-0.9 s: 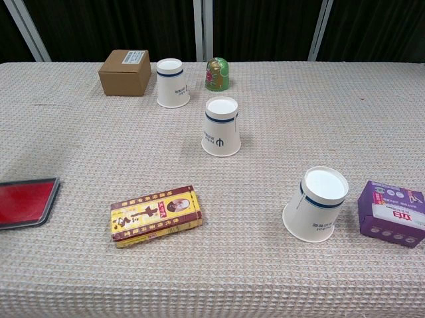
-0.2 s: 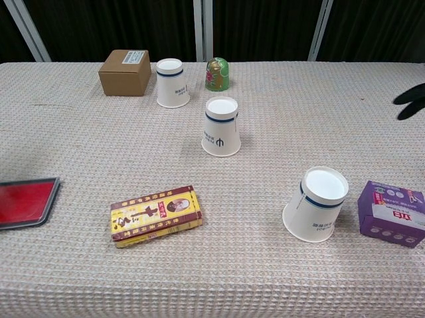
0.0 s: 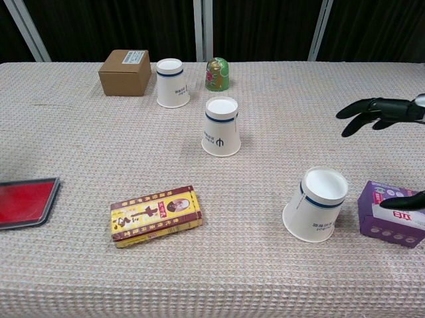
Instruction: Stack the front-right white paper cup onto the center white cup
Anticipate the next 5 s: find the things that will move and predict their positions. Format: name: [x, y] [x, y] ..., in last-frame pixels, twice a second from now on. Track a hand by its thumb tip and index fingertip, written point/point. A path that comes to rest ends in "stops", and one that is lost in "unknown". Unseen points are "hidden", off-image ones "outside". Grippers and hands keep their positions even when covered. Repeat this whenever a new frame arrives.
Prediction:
white paper cup with blue stripe: [315, 205] [315, 205] [312, 153] [251, 74] [223, 86] [222, 97] [221, 117] [221, 122] stops
black and silver robot hand: [380, 205]/[336, 117] [332, 231]/[288, 166] [316, 158]/[295, 131] [249, 70]/[233, 50] [218, 83]/[206, 66] [216, 95]/[204, 79] [245, 86]/[218, 39] [221, 79]/[196, 31] [183, 90]/[160, 51] [177, 85]/[158, 52] [174, 85]/[158, 56]

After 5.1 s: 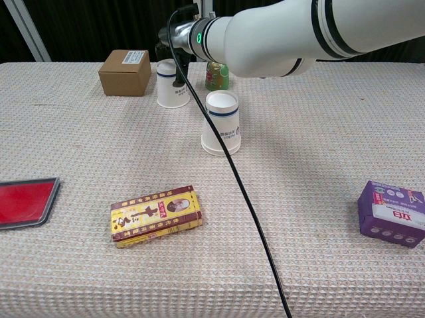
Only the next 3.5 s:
white paper cup with blue stripe: [173, 83] [175, 79] [170, 57] [239, 49] [229, 70] [216, 93] [223, 121] [223, 121]
black and silver robot hand: [174, 85]/[157, 56] [173, 72]/[162, 52] [175, 43]/[170, 20] [252, 29]/[239, 7] [241, 52]/[217, 34] [227, 79]/[197, 62] [260, 105]/[214, 67] [337, 66]/[298, 8]

